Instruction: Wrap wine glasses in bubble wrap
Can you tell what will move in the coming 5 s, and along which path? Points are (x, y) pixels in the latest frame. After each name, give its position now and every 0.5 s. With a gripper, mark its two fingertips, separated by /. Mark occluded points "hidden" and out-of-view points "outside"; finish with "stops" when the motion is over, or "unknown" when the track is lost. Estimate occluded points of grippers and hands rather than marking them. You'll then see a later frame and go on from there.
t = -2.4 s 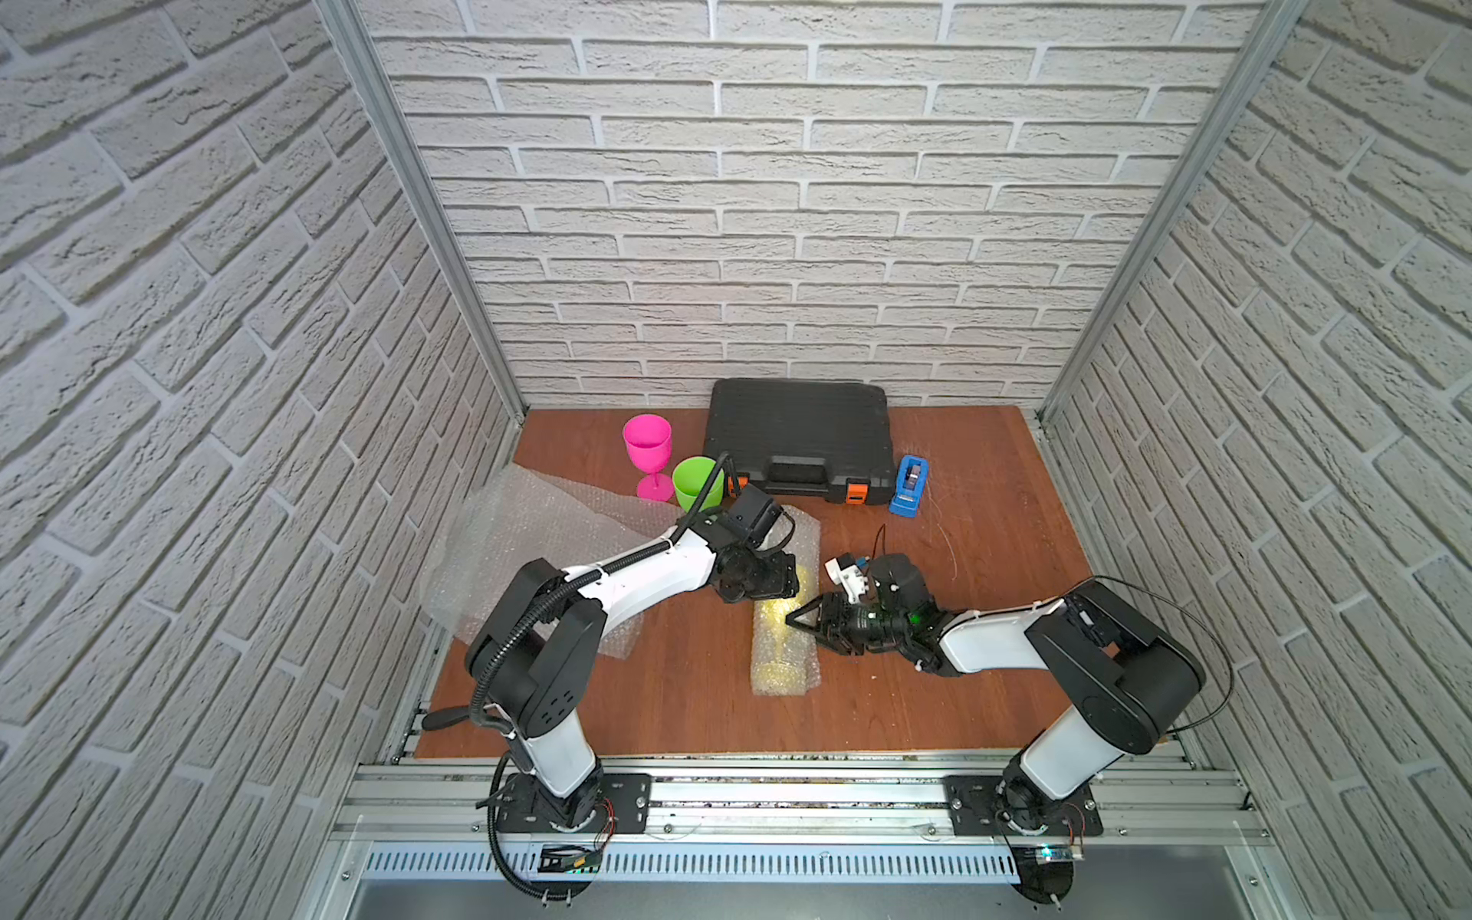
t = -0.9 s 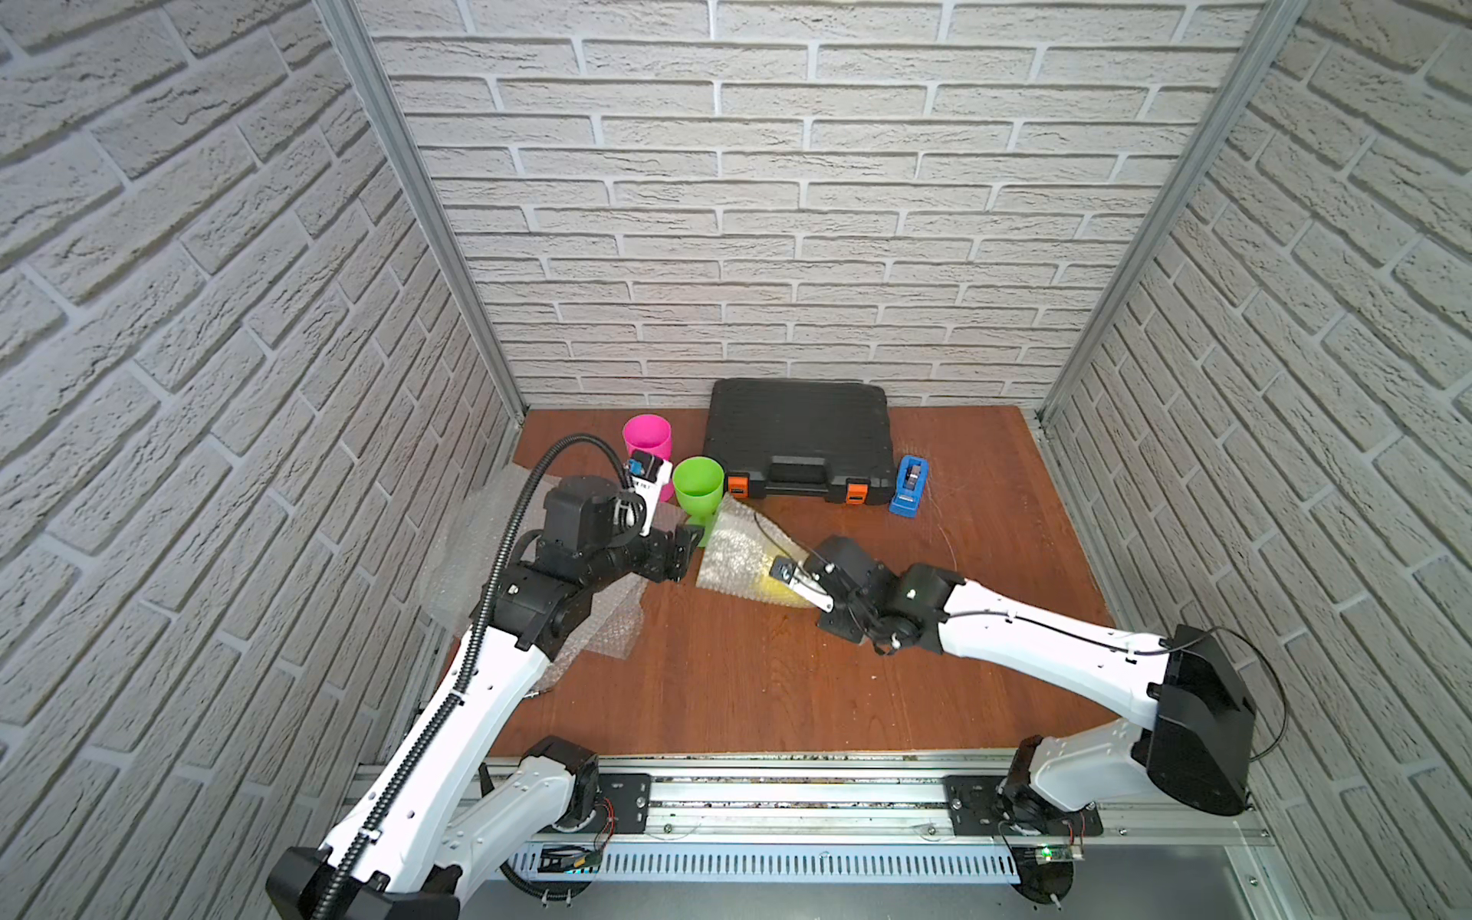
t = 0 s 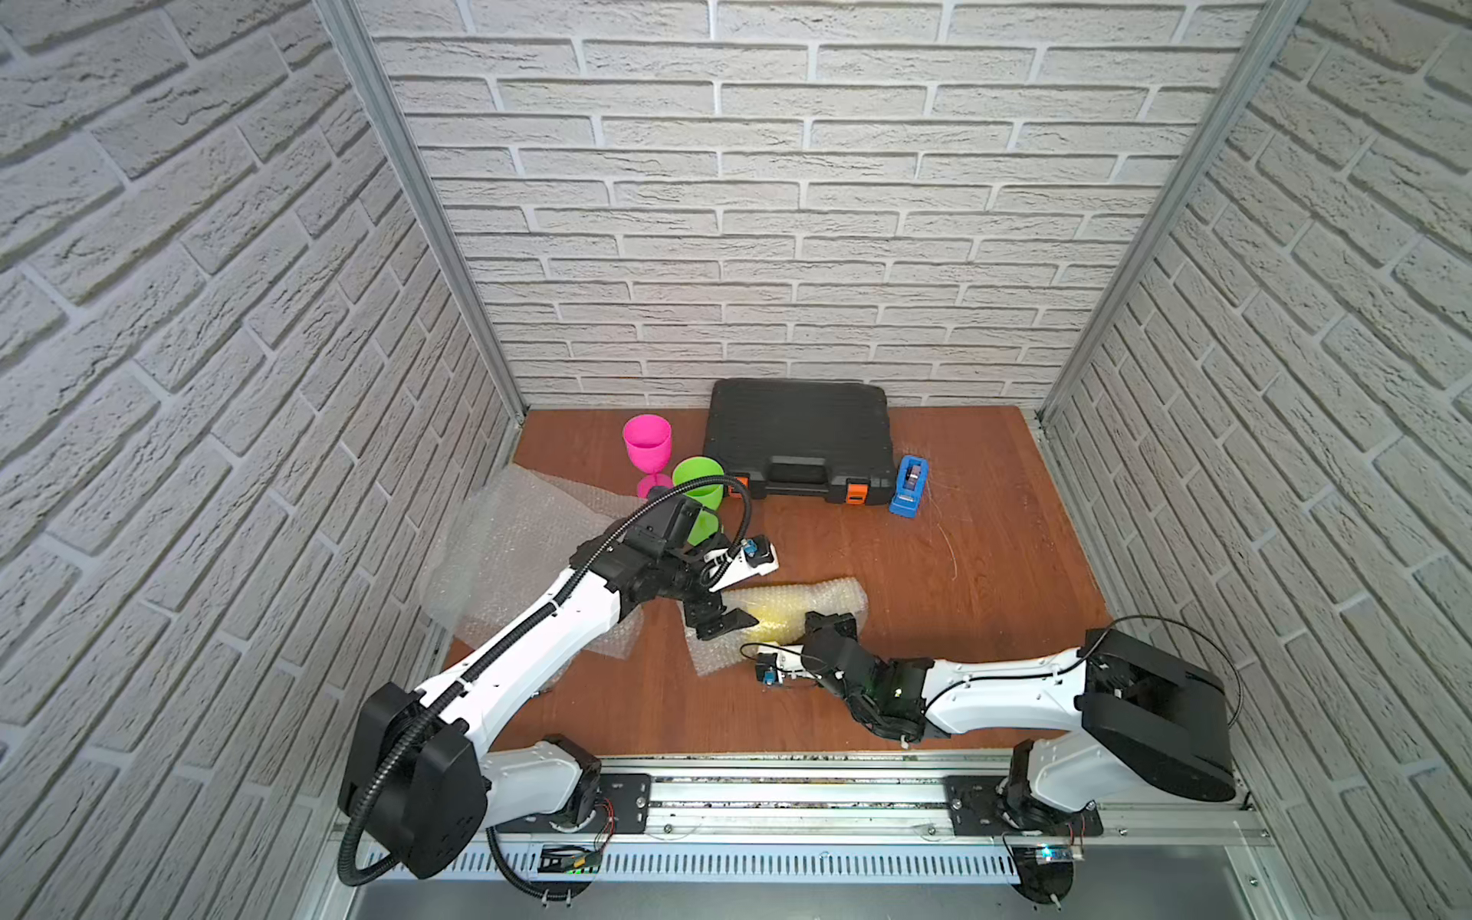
robot's left gripper: (745, 568)/(754, 622) (749, 589)/(749, 627) (746, 601)/(745, 616) (743, 612)/(743, 616) stops
robot's right gripper: (810, 616)/(810, 615) (810, 616)/(810, 615) (811, 617)/(811, 616) (811, 631)/(815, 600) (841, 580)/(857, 555) (821, 594)/(834, 590) (834, 638)/(841, 637) (868, 585)/(877, 587) (911, 503)/(919, 512) (911, 486)/(917, 495) (904, 484)/(907, 490)

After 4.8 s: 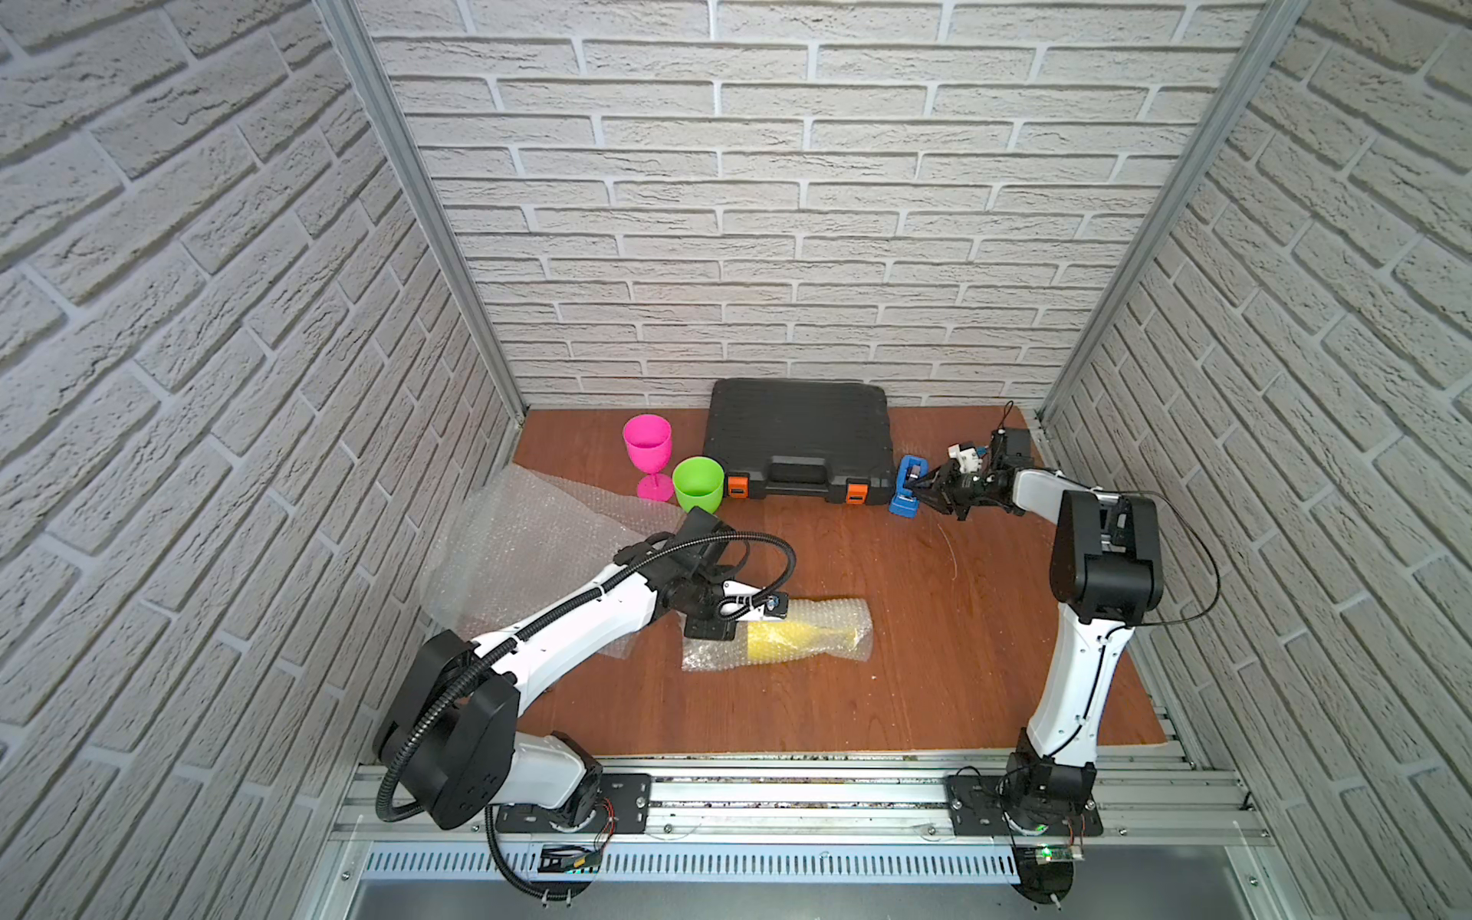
robot's right gripper: (907, 486)/(911, 493) (904, 487)/(905, 488) (911, 476)/(911, 476) (896, 533)/(896, 533) (886, 569)/(886, 570) (895, 570)/(904, 580) (902, 504)/(911, 514) (898, 503)/(902, 509) (903, 509)/(903, 509) (913, 527)/(913, 527) (912, 504)/(912, 504)

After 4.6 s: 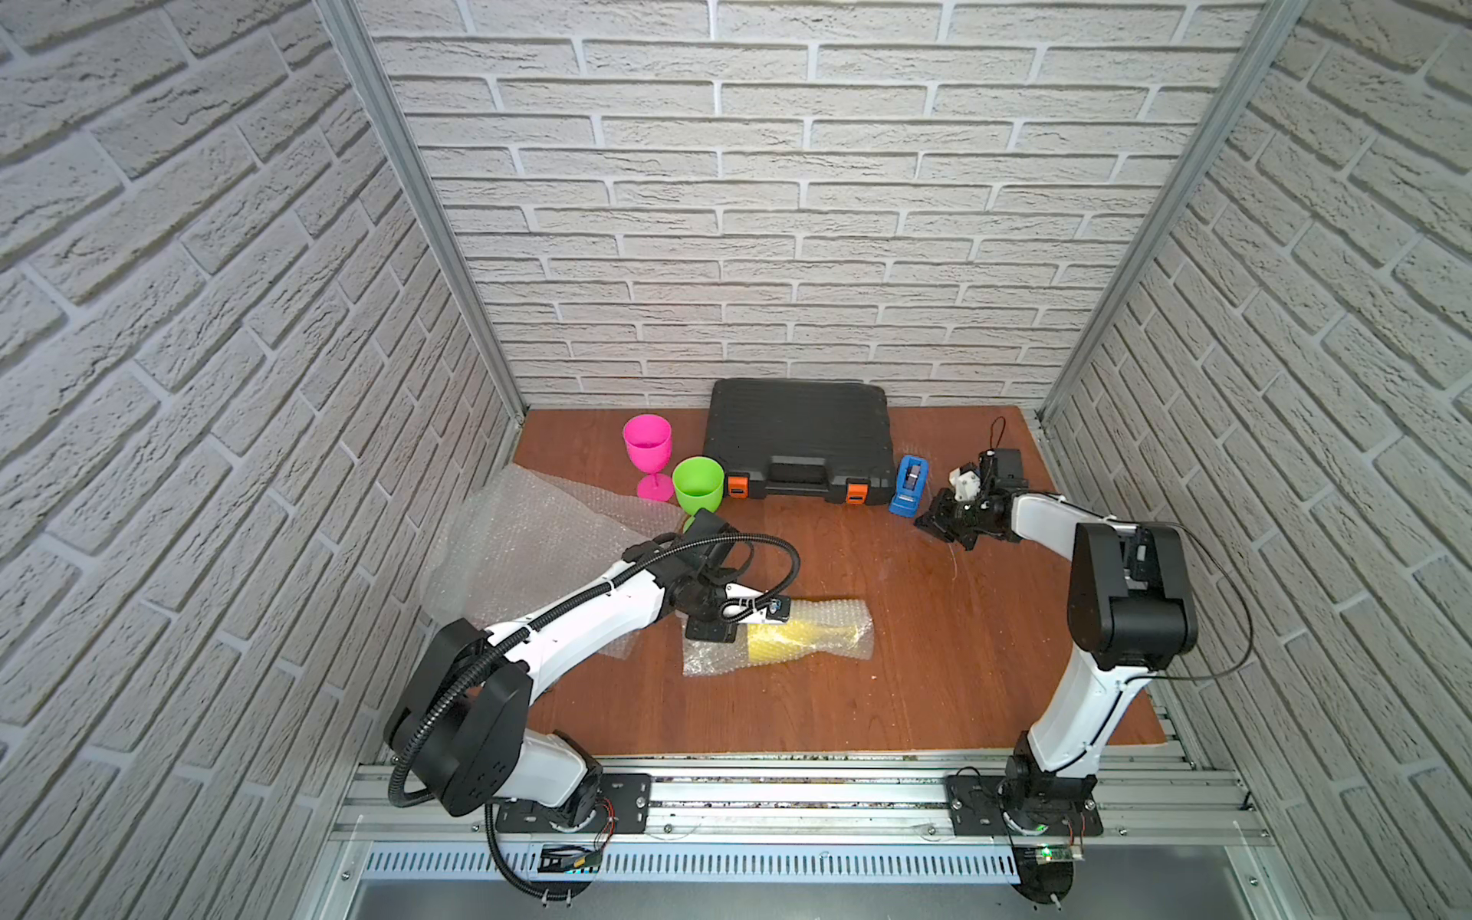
robot's left gripper: (742, 620)/(742, 622) (744, 622)/(744, 623) (745, 625)/(745, 626) (749, 631)/(748, 632) (752, 636)/(752, 637) (757, 647)/(756, 649) (757, 642)/(757, 644) (754, 640)/(754, 642) (751, 644)/(751, 645) (750, 646)/(750, 647) (749, 620)/(746, 641)
robot's right gripper: (916, 522)/(916, 522) (913, 512)/(913, 512) (897, 599)/(897, 599) (826, 649)/(826, 649) (792, 615)/(792, 615) (790, 609)/(790, 609) (804, 601)/(820, 593) (840, 593)/(864, 573) (844, 677)/(845, 630) (827, 662)/(823, 622) (822, 640)/(822, 639)

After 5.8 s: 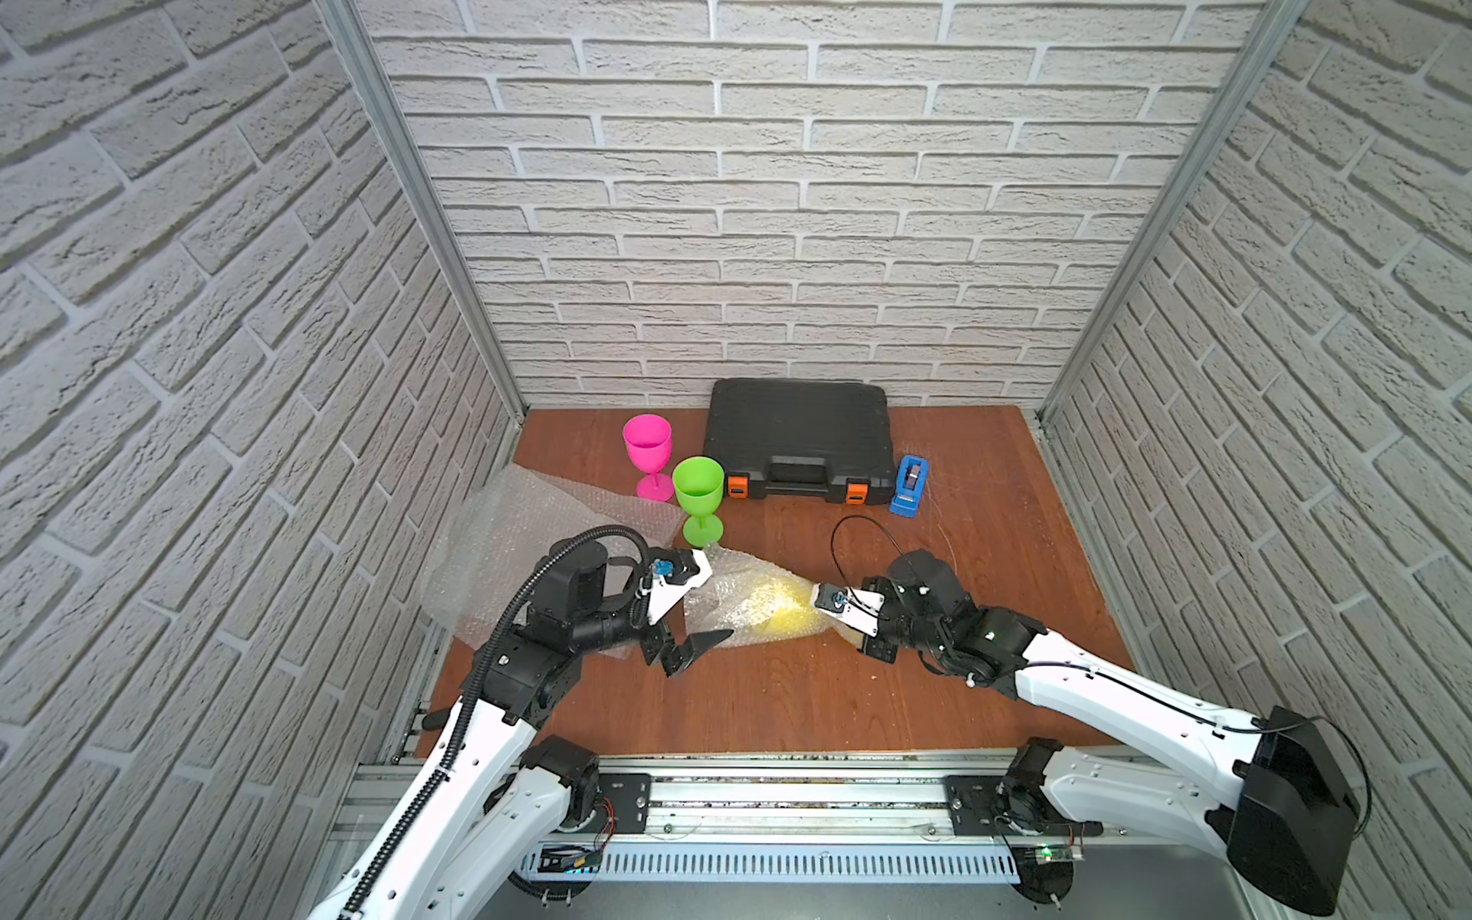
yellow wine glass in bubble wrap: (770, 605) (768, 608) (766, 612) (745, 606) (741, 612) (752, 619) stops
robot's left gripper: (701, 568)/(729, 629) (685, 566)/(718, 616) (709, 597)/(716, 612) (710, 578)/(711, 580) (736, 586)/(737, 587) (757, 609)/(757, 610) (767, 602)/(773, 613) (747, 563)/(767, 598) (717, 580)/(735, 610) (753, 599)/(753, 600) (764, 610)/(764, 611)
robot's right gripper: (832, 611)/(832, 610) (828, 616)/(828, 615) (825, 620)/(825, 619) (791, 616)/(791, 616) (763, 630)/(763, 629) stops

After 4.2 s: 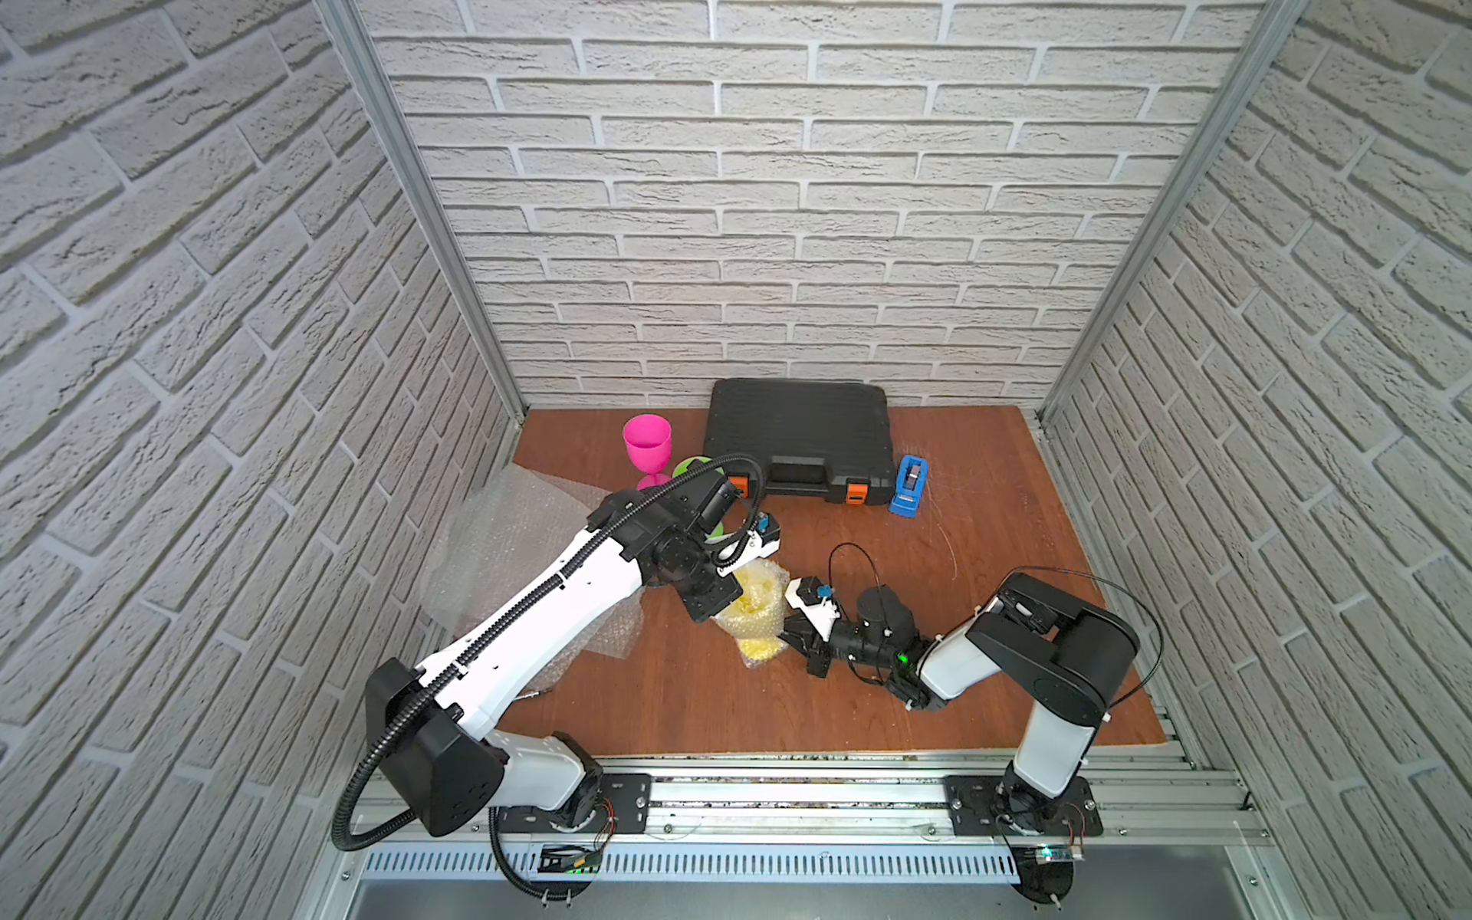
robot's left gripper: (728, 597)/(729, 599) (761, 606)/(762, 607) (758, 597)/(767, 613) (756, 554)/(769, 583) (772, 578)/(773, 579) (777, 580)/(778, 582) (749, 549)/(765, 575) (709, 573)/(733, 581) (719, 586)/(722, 587) stops
robot's right gripper: (768, 629)/(769, 629) (768, 631)/(768, 630) (767, 630)/(767, 629) (767, 630)/(768, 629) (768, 630)/(768, 630) (768, 627)/(768, 627) (767, 628)/(767, 627) (767, 628)/(768, 628) (773, 632)/(782, 615) (781, 549)/(793, 542) (765, 577)/(781, 575)

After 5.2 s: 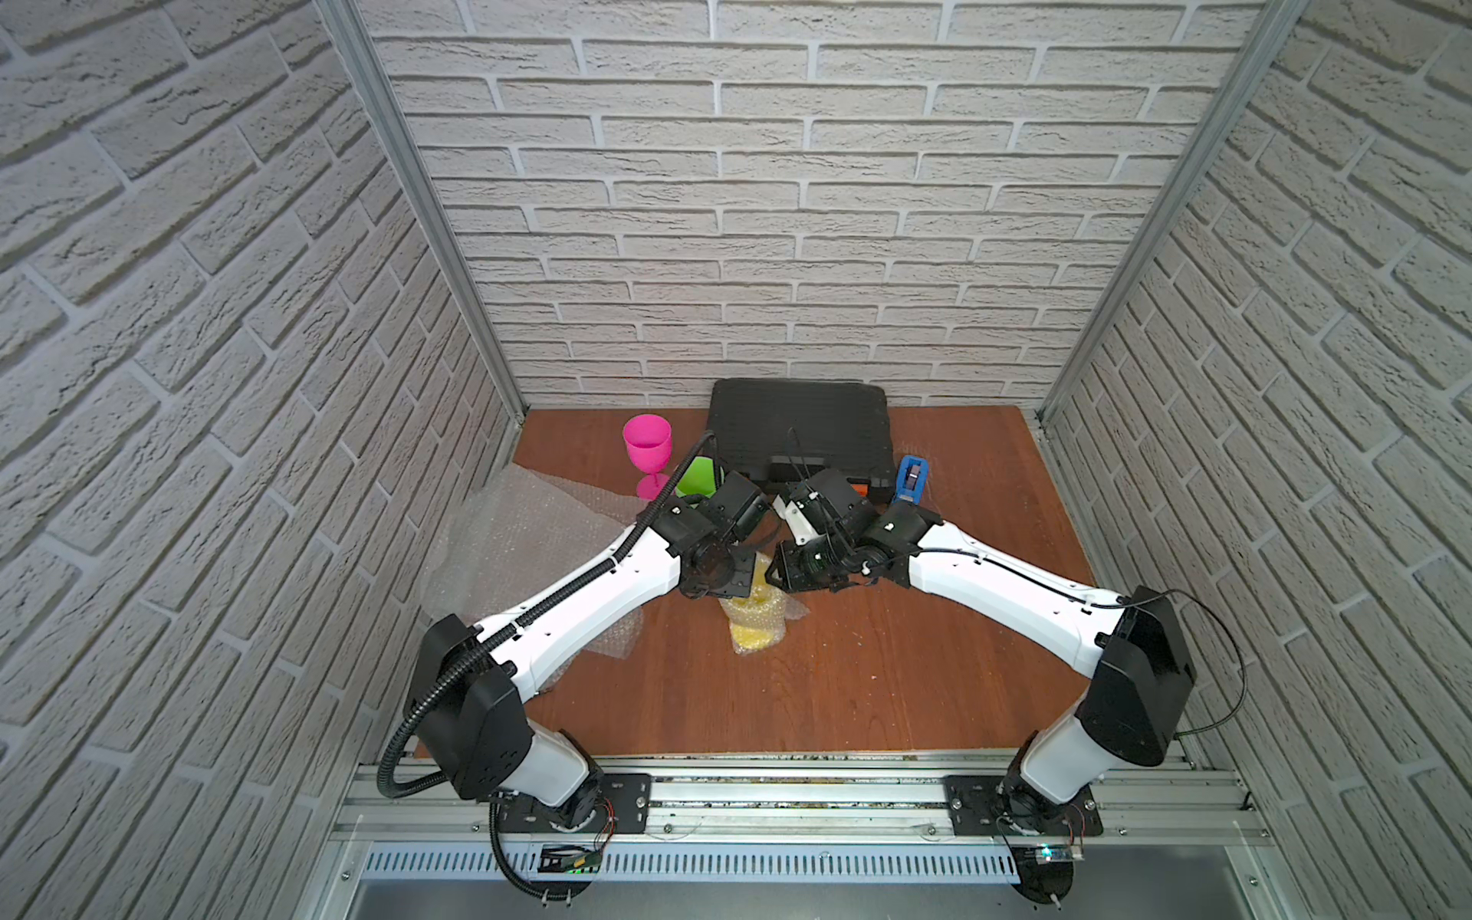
yellow wine glass in bubble wrap: (757, 605) (782, 591) (918, 504) (945, 468) (963, 442) (961, 437) (961, 437) (961, 437) hidden (961, 437) (961, 437)
clear bubble wrap sheet: (547, 559) (547, 559) (547, 559) (547, 559) (547, 559) (547, 559) (547, 559) (547, 559) (547, 559) (551, 557) (572, 582)
robot's left gripper: (723, 580)/(728, 581) (699, 535)/(743, 538) (650, 535)/(689, 535) (637, 532)/(674, 537) (632, 533)/(667, 538) (635, 535)/(669, 539) (642, 542)/(671, 544) (611, 590)/(637, 590) (607, 597)/(622, 597) (599, 577)/(601, 577) (664, 582)/(665, 582)
robot's right gripper: (768, 578)/(780, 577) (813, 563)/(814, 563) (956, 485)/(957, 486) (1007, 428)/(1008, 428) (991, 425)/(999, 429) (1004, 397)/(1019, 404) (951, 430)/(966, 435) (905, 479)/(919, 482) (904, 481)/(916, 484) (911, 481)/(921, 484) (922, 485)/(932, 487)

